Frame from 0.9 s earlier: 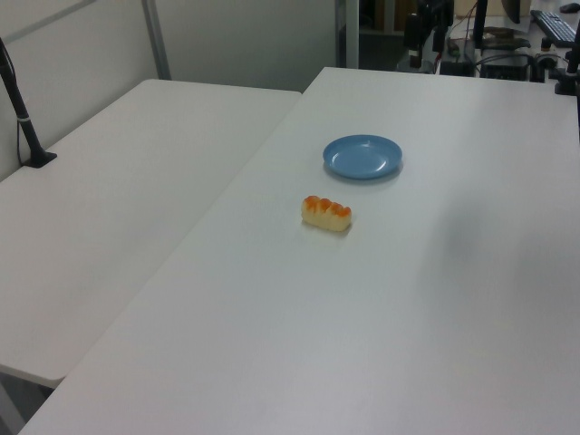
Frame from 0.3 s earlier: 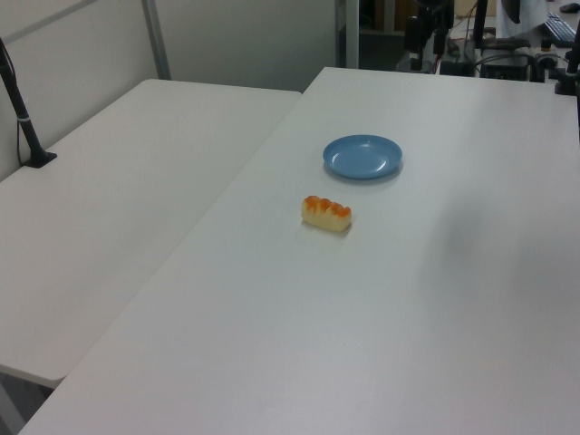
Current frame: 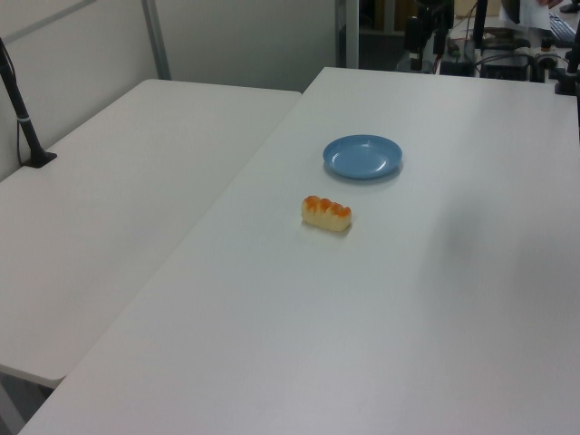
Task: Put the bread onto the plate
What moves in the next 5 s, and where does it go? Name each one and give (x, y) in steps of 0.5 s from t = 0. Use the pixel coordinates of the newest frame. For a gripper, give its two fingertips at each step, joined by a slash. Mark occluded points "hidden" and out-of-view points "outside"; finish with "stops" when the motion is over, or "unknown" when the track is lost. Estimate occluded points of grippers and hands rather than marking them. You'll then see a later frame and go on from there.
bread roll: (326, 214) (326, 214) (326, 214) (326, 214) (326, 214) (326, 214) (326, 214) (326, 214) (315, 192) (355, 146) (369, 149)
gripper: (438, 55)/(417, 70) (438, 57)/(417, 72) (438, 61)/(418, 77) (438, 63)/(418, 79) (437, 65)/(417, 81) (404, 100)/(385, 118) (347, 172)/(326, 190) (336, 210)/(316, 231) (316, 195)/(306, 202) (359, 141)/(349, 149) (375, 150)/(360, 161)

